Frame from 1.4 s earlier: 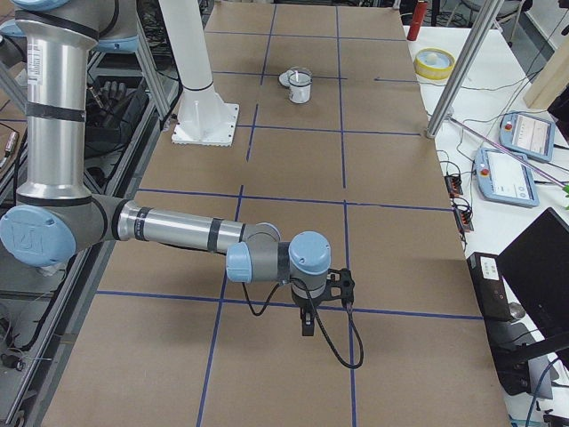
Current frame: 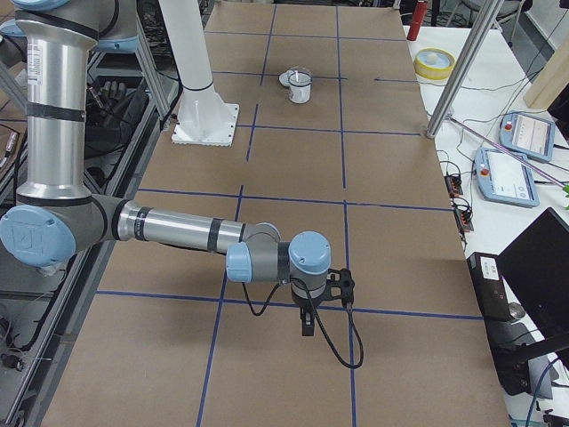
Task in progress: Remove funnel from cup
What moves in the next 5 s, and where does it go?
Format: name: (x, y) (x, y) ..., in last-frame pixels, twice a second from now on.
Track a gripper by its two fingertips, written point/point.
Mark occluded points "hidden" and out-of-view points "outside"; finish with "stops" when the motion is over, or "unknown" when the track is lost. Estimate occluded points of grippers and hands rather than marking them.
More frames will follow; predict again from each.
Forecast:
clear funnel: (300, 77) (300, 77) (300, 77) (300, 77) (300, 77) (301, 76) (307, 65) (313, 54) (342, 56) (371, 62) (382, 80)
right gripper: outside outside outside (312, 74)/(312, 69) (306, 80)/(306, 76) (302, 82)/(302, 80) (309, 68)/(309, 66) (316, 54)/(316, 52) (346, 52)/(347, 50) (377, 54)/(379, 52) (387, 72)/(389, 70)

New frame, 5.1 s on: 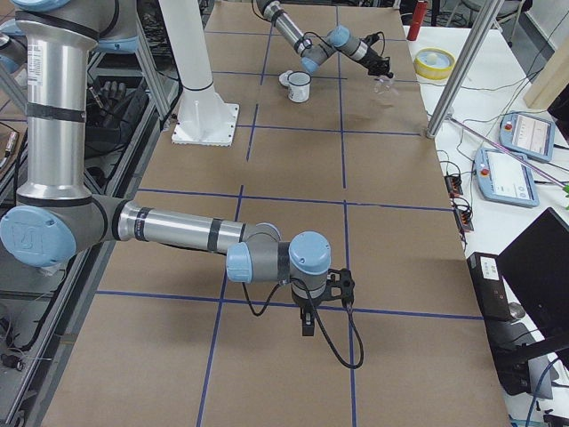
right gripper: (389, 77)/(392, 76) (383, 79)/(391, 75) (371, 75)/(380, 70) (343, 58)/(349, 53) (315, 40)/(318, 36) (298, 39)/(298, 35) (293, 59)/(293, 55) (290, 72)/(290, 68) stops

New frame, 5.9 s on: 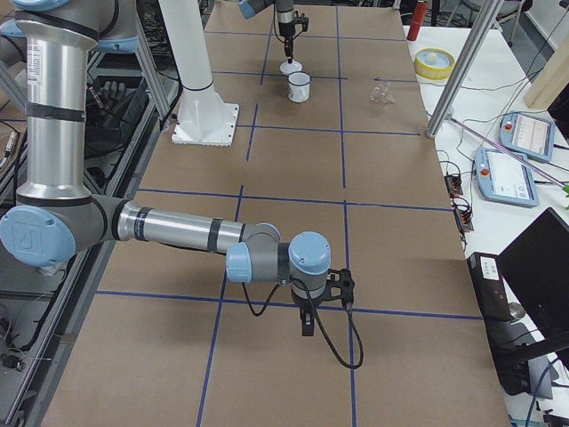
white lid with knob: (291, 68) (293, 69) (296, 71) (298, 73) stops
right gripper: (290, 63)/(290, 61) (293, 65)/(293, 62) (296, 67)/(296, 64) (298, 68)/(298, 66) (298, 70)/(298, 67) (299, 72)/(299, 69) (299, 73)/(299, 69) (299, 74)/(299, 69) (304, 63)/(304, 58) (313, 44)/(313, 39) (320, 19)/(320, 14)

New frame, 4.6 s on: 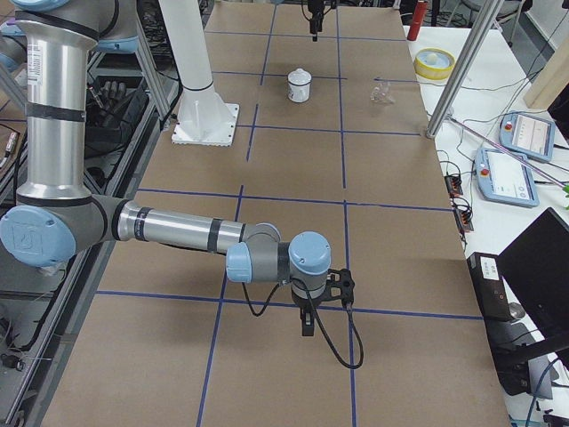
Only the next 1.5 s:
right gripper: (315, 41)/(315, 36) (320, 19)/(320, 14) outside outside

